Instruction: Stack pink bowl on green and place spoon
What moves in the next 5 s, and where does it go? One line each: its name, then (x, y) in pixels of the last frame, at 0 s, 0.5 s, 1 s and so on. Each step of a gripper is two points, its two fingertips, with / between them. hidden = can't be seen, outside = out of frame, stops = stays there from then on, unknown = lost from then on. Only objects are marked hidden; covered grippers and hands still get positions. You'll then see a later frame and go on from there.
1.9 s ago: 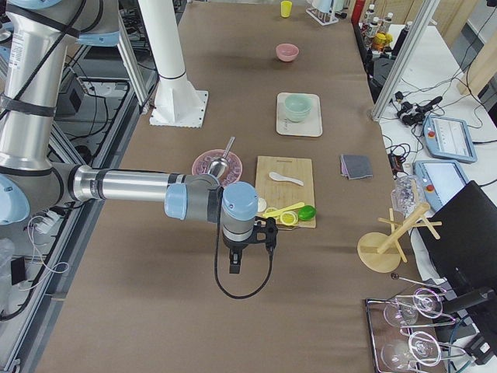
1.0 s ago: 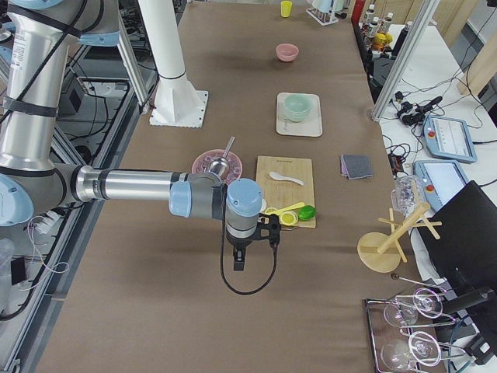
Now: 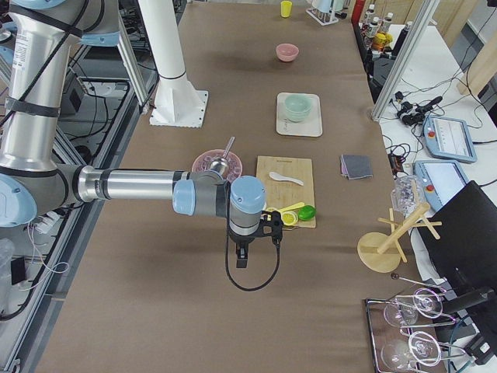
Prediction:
small pink bowl: (287, 52) (287, 52) (287, 52) (287, 52) (287, 52) (287, 52) (287, 52) (287, 52) (288, 53) (289, 55) (293, 68)
robot's left gripper: outside outside outside outside (296, 3)/(293, 10) (289, 26)/(287, 31) (288, 37)/(286, 43) (287, 44)/(287, 46) (287, 46)/(287, 47) (289, 48)/(289, 48) (297, 51)/(297, 51)
robot's right gripper: (244, 231)/(244, 257) (250, 222)/(253, 248) (272, 206)/(281, 231) (277, 208)/(289, 231) (281, 195)/(287, 218) (279, 185)/(282, 206) stops

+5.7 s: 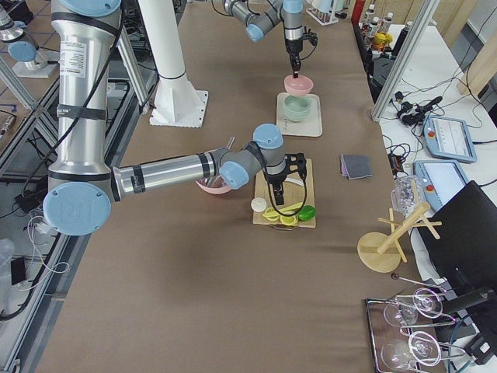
small pink bowl: (298, 85) (298, 91) (297, 96) (297, 99) stops
robot's left gripper: (294, 77)/(294, 77) (295, 85)/(295, 85) (293, 90)/(293, 90) (291, 92)/(292, 92) (293, 92)/(293, 92) (293, 92)/(293, 93) (293, 93)/(294, 93) (294, 93)/(294, 93) (293, 93)/(293, 94) (294, 88)/(296, 94) (294, 60)/(295, 68)

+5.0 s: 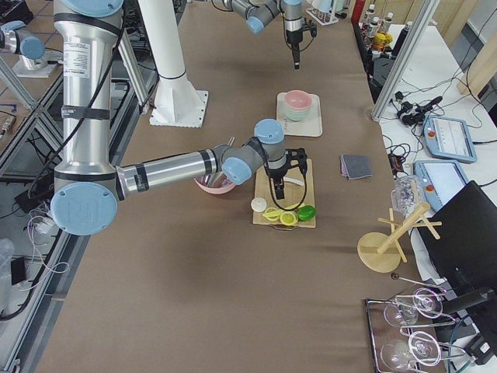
white spoon: (284, 179) (284, 179) (284, 179) (284, 179) (284, 179) (284, 179) (284, 179) (285, 179) (285, 179) (287, 175) (290, 166)
robot's left gripper: (294, 62)/(295, 70) (299, 14)/(296, 23) outside outside outside stops
robot's right gripper: (279, 177)/(281, 197) (281, 161)/(281, 180) (282, 158)/(279, 175) (286, 170)/(283, 186) (288, 176)/(286, 187) (288, 178)/(287, 186) stops

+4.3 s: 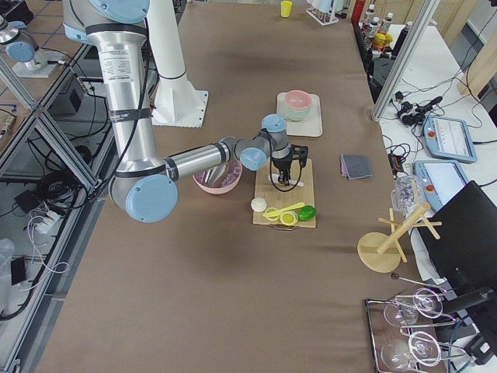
white spoon: (285, 180) (289, 170) (292, 160) (295, 148) (297, 125) (298, 102) (299, 98) (300, 101) (301, 104) stops
robot's right gripper: (288, 180)/(287, 185) (289, 181)/(288, 184) (292, 177)/(292, 178) (300, 145)/(300, 146) (301, 107)/(300, 108) (300, 100)/(299, 100) (301, 99)/(300, 99) (301, 100)/(301, 101) (302, 99)/(300, 102) (307, 92)/(301, 102) (316, 102)/(314, 113)

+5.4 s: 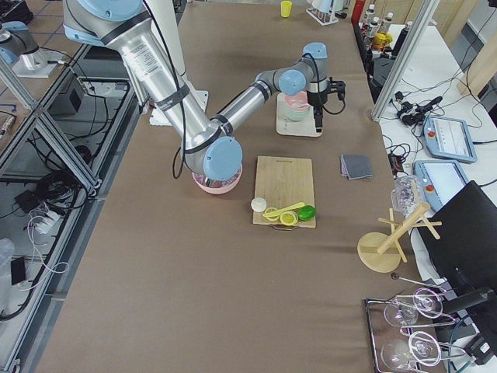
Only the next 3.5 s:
robot's left gripper: outside outside outside outside/(280, 1) outside/(278, 1) stops
robot's right gripper: (318, 120)/(319, 133) (319, 150)/(324, 168) (300, 210)/(307, 233) (265, 257)/(270, 285) (250, 266)/(253, 295) (254, 264)/(257, 292) stops

